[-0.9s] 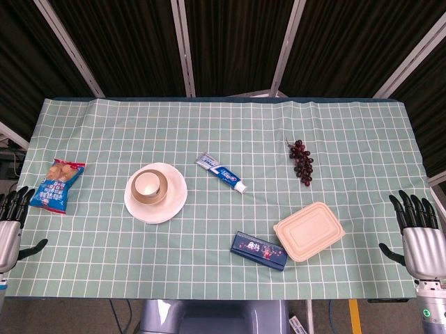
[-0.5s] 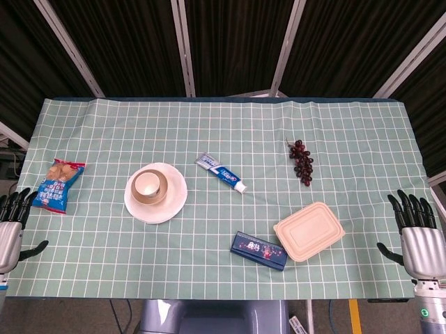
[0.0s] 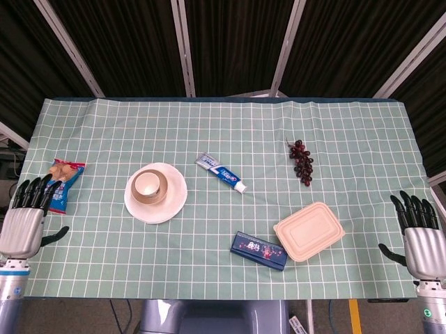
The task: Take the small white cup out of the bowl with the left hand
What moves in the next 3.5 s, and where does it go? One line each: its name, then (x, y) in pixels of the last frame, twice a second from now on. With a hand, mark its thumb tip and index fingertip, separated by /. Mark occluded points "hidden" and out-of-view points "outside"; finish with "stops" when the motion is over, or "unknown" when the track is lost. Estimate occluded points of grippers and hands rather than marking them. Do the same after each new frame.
small white cup: (148, 184) (148, 184) (148, 184) (148, 182) (152, 187) (143, 242) (137, 265) (135, 263)
left robot hand: (67, 228)/(60, 182) (111, 210)/(110, 183) (142, 199)/(143, 184) (142, 198)/(144, 188) (139, 208)/(144, 197) (130, 255)/(134, 249) (125, 275)/(129, 269) (125, 274)/(135, 260)
right robot hand: (380, 245)/(392, 197) (381, 245)/(395, 196) (383, 244)/(400, 195) stops

